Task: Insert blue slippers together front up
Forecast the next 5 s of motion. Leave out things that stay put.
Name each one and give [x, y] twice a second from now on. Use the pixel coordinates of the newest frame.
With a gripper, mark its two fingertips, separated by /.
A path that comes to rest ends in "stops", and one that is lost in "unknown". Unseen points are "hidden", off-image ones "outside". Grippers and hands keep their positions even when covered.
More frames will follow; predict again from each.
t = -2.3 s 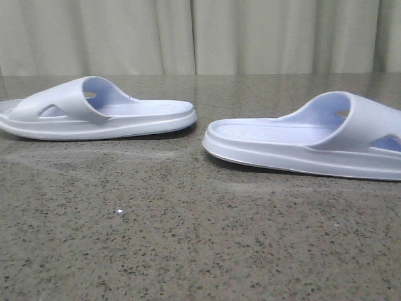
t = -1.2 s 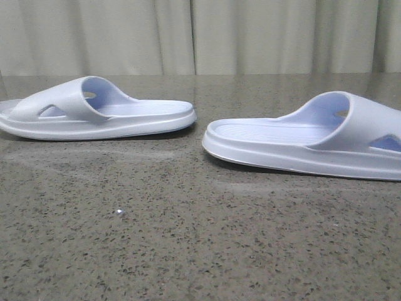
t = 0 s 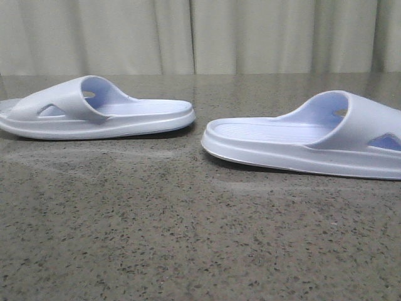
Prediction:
light blue slipper: [95, 113] [95, 113] [95, 113] [95, 113] [95, 113] [95, 113] [95, 113] [95, 112] [91, 107] [92, 106] [100, 86]
light blue slipper: [322, 142] [322, 142] [321, 142] [317, 142] [314, 142] [313, 142] [313, 142] [312, 141] [313, 128] [321, 68] [278, 59]
left gripper: outside outside outside outside outside outside [23, 85]/[0, 139] [26, 94]/[6, 125] [16, 84]/[3, 103] [17, 73]/[3, 91] [27, 52]/[13, 69]

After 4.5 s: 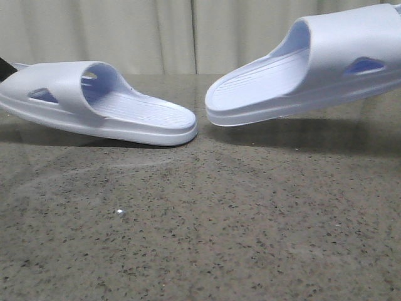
light blue slipper: [92, 106] [100, 86] [100, 92] [99, 97] [96, 93] [97, 91] [108, 91] [121, 95] [131, 107] [132, 115] [132, 115]
light blue slipper: [321, 68] [279, 58] [226, 87] [197, 94] [157, 85] [159, 82] [176, 84] [191, 86] [196, 86] [192, 86] [192, 87]
left gripper: [17, 73]/[3, 92] [27, 52]/[13, 69] [29, 46]/[15, 63] [28, 46]/[15, 63] [28, 55]/[15, 71] [29, 55]/[15, 70] [41, 52]/[26, 66] [54, 56]/[38, 71] [55, 60]/[33, 79] [46, 53]/[16, 77] outside
right gripper: outside [375, 30]/[387, 45] [317, 89]/[331, 99] [286, 102]/[299, 112] [236, 85]/[248, 93] [236, 80]/[249, 92] [283, 50]/[292, 65] [311, 31]/[317, 48] [321, 29]/[327, 46] [335, 25]/[341, 42] outside

